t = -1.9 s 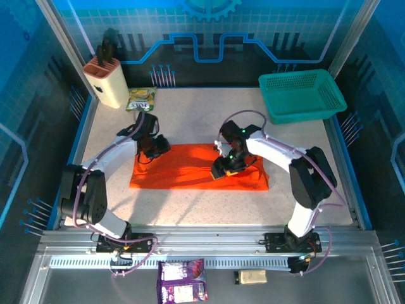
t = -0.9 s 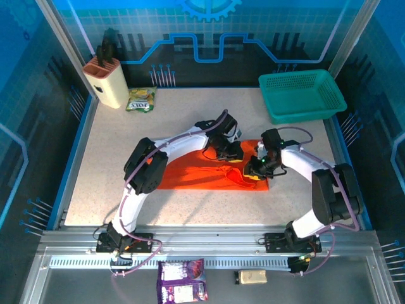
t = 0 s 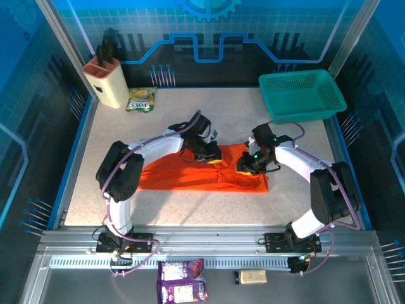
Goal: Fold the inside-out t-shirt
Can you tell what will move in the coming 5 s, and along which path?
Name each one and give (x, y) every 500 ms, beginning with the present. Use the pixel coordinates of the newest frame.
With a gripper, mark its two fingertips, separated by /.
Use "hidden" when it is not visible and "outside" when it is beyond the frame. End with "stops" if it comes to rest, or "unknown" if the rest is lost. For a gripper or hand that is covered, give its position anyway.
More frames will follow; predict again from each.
orange t-shirt: (200, 168) (200, 167) (200, 166) (199, 166) (199, 166) (199, 165) (196, 156) (199, 153) (204, 153) (206, 152) (208, 146)
robot's left gripper: (219, 161)/(221, 160) (171, 154)/(173, 153) (158, 150)/(159, 150) (152, 152)/(154, 150) (152, 148)/(153, 148) (148, 168)/(149, 168) (156, 179)/(156, 179) (188, 191)/(189, 191) (194, 186)/(197, 184) (177, 187)/(180, 186) (188, 192)/(190, 191)
robot's right gripper: (238, 171)/(242, 172) (242, 169)/(246, 171) (236, 150)/(240, 151) (239, 145)/(243, 148) (214, 158)/(218, 160) (215, 164)/(219, 166) (209, 140)/(212, 142) (195, 122)/(202, 124) (201, 114)/(209, 119) (199, 122)/(206, 128) (199, 113)/(205, 119)

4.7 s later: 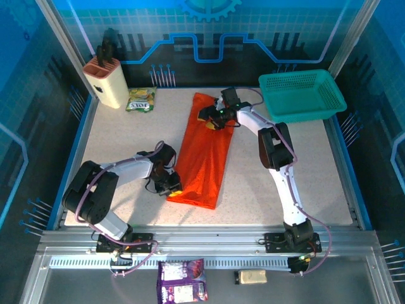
orange t-shirt: (206, 151) (209, 144) (210, 143) (210, 144) (212, 144) stops
robot's left gripper: (178, 194)/(180, 193) (188, 192)/(190, 191) (184, 176)/(187, 176) (185, 176)/(189, 176) (187, 174)/(190, 174) (187, 175)/(190, 176) (195, 189)/(202, 193) (200, 189)/(210, 197) (194, 183)/(206, 191) (191, 188)/(201, 195) (189, 187)/(198, 193)
robot's right gripper: (198, 120)/(206, 126) (200, 113)/(207, 118) (204, 121)/(211, 126) (215, 184)/(224, 187) (225, 189)/(235, 191) (221, 192)/(229, 193) (219, 188)/(219, 188) (214, 181)/(214, 181) (214, 181)/(214, 181) (210, 174)/(210, 174) (208, 176)/(208, 176)

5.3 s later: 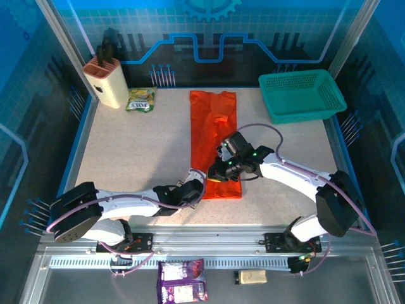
robot's left gripper: (192, 186)/(197, 189) (193, 188)/(194, 188) (193, 190)/(194, 191) (188, 196)/(192, 199) (197, 188)/(200, 189) (197, 197)/(197, 198) (197, 198)/(199, 198) (199, 197)/(199, 197) (201, 200)/(201, 200) (211, 188)/(213, 188) (221, 196)/(222, 196)
robot's right gripper: (208, 178)/(208, 178) (210, 181)/(210, 181) (215, 193)/(215, 193) (216, 200)/(216, 200) (216, 200)/(216, 200) (217, 200)/(217, 200) (215, 195)/(217, 196) (209, 170)/(210, 171) (212, 171)/(213, 171) (226, 180)/(228, 180) (232, 203)/(233, 203)

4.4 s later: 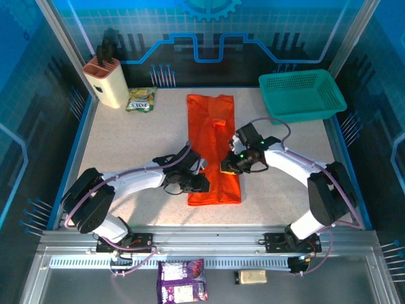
orange t-shirt: (212, 150) (212, 150) (212, 150) (212, 151) (212, 151) (212, 151) (212, 151) (212, 151) (212, 151) (210, 156) (209, 161)
robot's left gripper: (206, 190)/(208, 190) (221, 193)/(222, 193) (221, 201)/(221, 201) (220, 193)/(222, 192) (215, 190)/(217, 189) (193, 186)/(199, 186) (183, 201)/(192, 199) (188, 202)/(193, 200) (193, 202)/(196, 201) (193, 206)/(193, 206) (193, 221)/(193, 221)
robot's right gripper: (222, 171)/(224, 172) (232, 203)/(234, 204) (234, 194)/(236, 195) (238, 199)/(243, 200) (238, 200)/(242, 202) (239, 201)/(240, 201) (240, 201)/(240, 201) (239, 201)/(240, 201) (239, 201)/(239, 201) (237, 204)/(237, 204) (237, 215)/(237, 215)

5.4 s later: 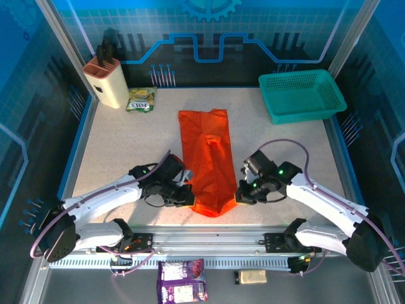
orange t-shirt: (208, 163) (204, 146) (203, 134) (202, 123) (201, 124) (203, 138) (205, 158) (206, 163) (206, 154) (205, 146) (204, 141)
robot's left gripper: (193, 205)/(193, 205) (187, 159)/(187, 159) (188, 124)/(188, 124) (188, 106)/(188, 106) (187, 119)/(188, 118) (189, 164)/(189, 163) (187, 207)/(188, 207) (189, 199)/(189, 199) (189, 165)/(189, 165) (187, 142)/(187, 142) (185, 121)/(185, 121)
robot's right gripper: (237, 201)/(237, 201) (228, 153)/(228, 153) (222, 121)/(222, 121) (224, 109)/(224, 109) (220, 116)/(220, 116) (224, 160)/(224, 160) (236, 199)/(236, 199) (237, 194)/(237, 194) (236, 160)/(236, 160) (225, 129)/(225, 129) (218, 108)/(218, 108)

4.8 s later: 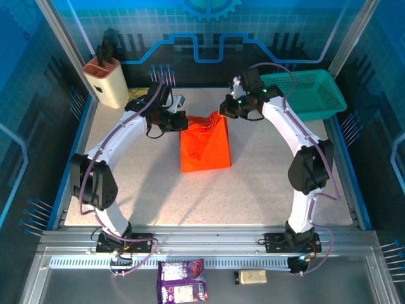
orange t-shirt: (204, 143) (204, 138) (204, 138) (204, 139) (207, 141) (204, 148) (206, 152) (214, 158) (217, 165) stops
robot's left gripper: (187, 127)/(187, 127) (186, 117)/(186, 117) (176, 107)/(183, 106) (196, 103)/(198, 102) (192, 123)/(194, 123) (179, 152)/(183, 150) (178, 151)/(182, 149) (197, 165)/(200, 165) (192, 177)/(195, 176) (188, 140)/(193, 138) (184, 143)/(189, 141)
robot's right gripper: (220, 114)/(220, 114) (217, 108)/(217, 108) (221, 107)/(229, 111) (204, 126)/(211, 129) (210, 154)/(215, 157) (221, 150)/(226, 153) (218, 163)/(224, 165) (234, 173)/(240, 174) (242, 175)/(248, 177) (227, 174)/(233, 174) (205, 185)/(211, 185)

